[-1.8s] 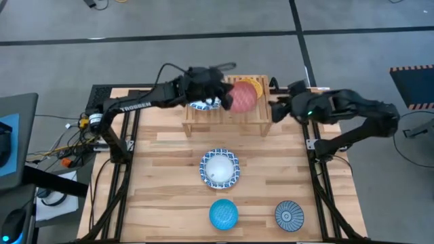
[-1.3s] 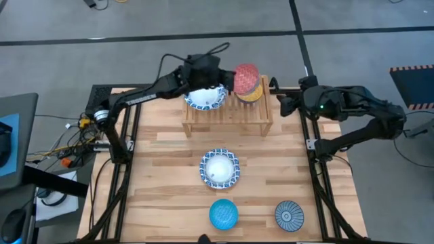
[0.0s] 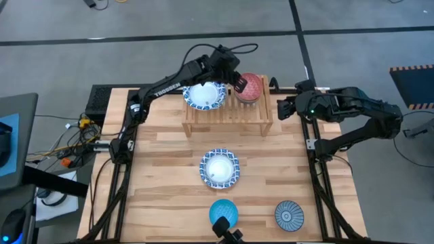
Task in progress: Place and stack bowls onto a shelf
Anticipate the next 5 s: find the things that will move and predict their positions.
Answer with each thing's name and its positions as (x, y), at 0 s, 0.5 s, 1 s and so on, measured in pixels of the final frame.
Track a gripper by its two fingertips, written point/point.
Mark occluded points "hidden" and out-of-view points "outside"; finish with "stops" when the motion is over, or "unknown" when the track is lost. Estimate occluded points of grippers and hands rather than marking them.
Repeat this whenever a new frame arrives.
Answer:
dark blue striped bowl: (289, 216) (289, 216) (289, 216) (289, 216) (289, 216) (288, 216) (282, 214) (264, 171) (248, 123) (249, 95) (253, 82)
robot's left gripper: (239, 75)/(241, 77) (235, 76)/(241, 81) (228, 79)/(233, 86) (230, 110)/(234, 118) (208, 126)/(210, 134) (208, 144)/(209, 153) (205, 149)/(206, 157) (203, 150)/(205, 158) (201, 142)/(204, 149) (198, 109)/(203, 115) (197, 106)/(202, 111)
robot's right gripper: (278, 101)/(288, 98) (279, 105)/(288, 101) (281, 163)/(285, 154) (287, 190)/(287, 181) (284, 202)/(287, 193) (286, 205)/(289, 195) (286, 204)/(287, 203) (269, 164)/(269, 164) (249, 118)/(249, 117) (254, 79)/(254, 78) (262, 77)/(262, 77)

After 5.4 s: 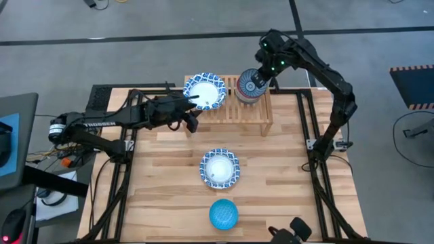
robot's left gripper: (198, 105)/(202, 110) (200, 110)/(204, 114) (200, 112)/(205, 117) (200, 111)/(204, 116) (196, 114)/(200, 120) (189, 117)/(194, 123) (185, 139)/(190, 144) (189, 162)/(194, 167) (203, 168)/(206, 174) (202, 160)/(205, 166) (203, 157)/(206, 163)
robot's right gripper: (258, 78)/(259, 77) (255, 78)/(259, 74) (249, 82)/(253, 79) (247, 93)/(248, 91) (247, 94)/(248, 91) (249, 79)/(251, 77) (246, 89)/(247, 86) (249, 93)/(251, 90) (259, 131)/(262, 126) (250, 168)/(255, 165) (249, 169)/(253, 167)

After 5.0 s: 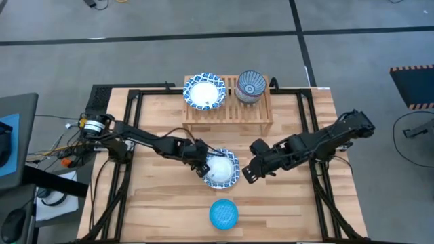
white bowl with blue patterned rim: (220, 169) (218, 169) (208, 133) (197, 94) (202, 85) (207, 87) stops
turquoise bowl: (223, 214) (223, 214) (223, 214) (223, 214) (223, 214) (223, 214) (223, 214) (223, 214) (224, 213) (224, 211) (228, 183)
robot's left gripper: (203, 157)/(206, 163) (204, 164)/(204, 164) (195, 161)/(195, 161) (181, 100)/(181, 100) (190, 84)/(190, 84) (187, 78)/(193, 81) (181, 81)/(188, 87) (184, 111)/(191, 119) (179, 136)/(184, 144) (177, 139)/(183, 148) (177, 140)/(182, 149)
robot's right gripper: (249, 170)/(253, 167) (247, 162)/(251, 160) (250, 160)/(254, 158) (252, 150)/(256, 147) (253, 149)/(257, 146) (256, 149)/(259, 146) (243, 161)/(247, 158) (228, 191)/(232, 185) (226, 206)/(231, 198) (228, 203)/(231, 198) (231, 196)/(232, 196)

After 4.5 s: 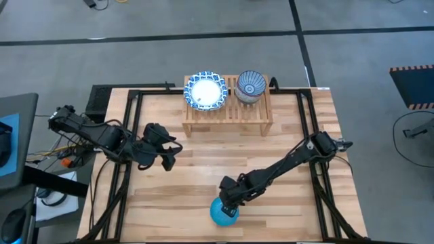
turquoise bowl: (224, 211) (229, 181) (233, 150) (239, 118) (251, 85) (256, 79) (255, 79) stops
robot's left gripper: (177, 139)/(183, 148) (176, 140)/(182, 149) (174, 139)/(180, 147) (174, 135)/(180, 144) (174, 130)/(181, 137) (174, 126)/(182, 133) (175, 127)/(182, 134) (175, 127)/(182, 134) (175, 125)/(182, 132) (172, 120)/(179, 127) (171, 119)/(178, 126)
robot's right gripper: (228, 203)/(231, 198) (232, 196)/(232, 195) (234, 167)/(235, 166) (246, 112)/(247, 111) (261, 79)/(261, 79) (263, 78)/(264, 78) (260, 77)/(262, 77) (260, 74)/(266, 74) (261, 73)/(267, 73) (260, 75)/(266, 74) (257, 75)/(262, 74)

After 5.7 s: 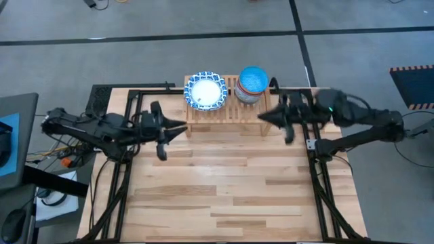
robot's left gripper: (186, 122)/(187, 126) (172, 136)/(172, 136) (168, 138)/(168, 138) (159, 136)/(159, 136) (165, 140)/(165, 140) (168, 146)/(168, 146) (168, 147)/(168, 147) (168, 144)/(168, 144) (167, 139)/(167, 139) (169, 140)/(169, 140) (170, 144)/(170, 144)
robot's right gripper: (258, 115)/(258, 114) (267, 140)/(267, 140) (275, 141)/(275, 141) (282, 141)/(282, 140) (280, 143)/(280, 142) (276, 145)/(276, 145) (275, 146)/(275, 146) (276, 145)/(276, 145) (277, 145)/(277, 145) (275, 144)/(275, 144) (272, 148)/(272, 148)

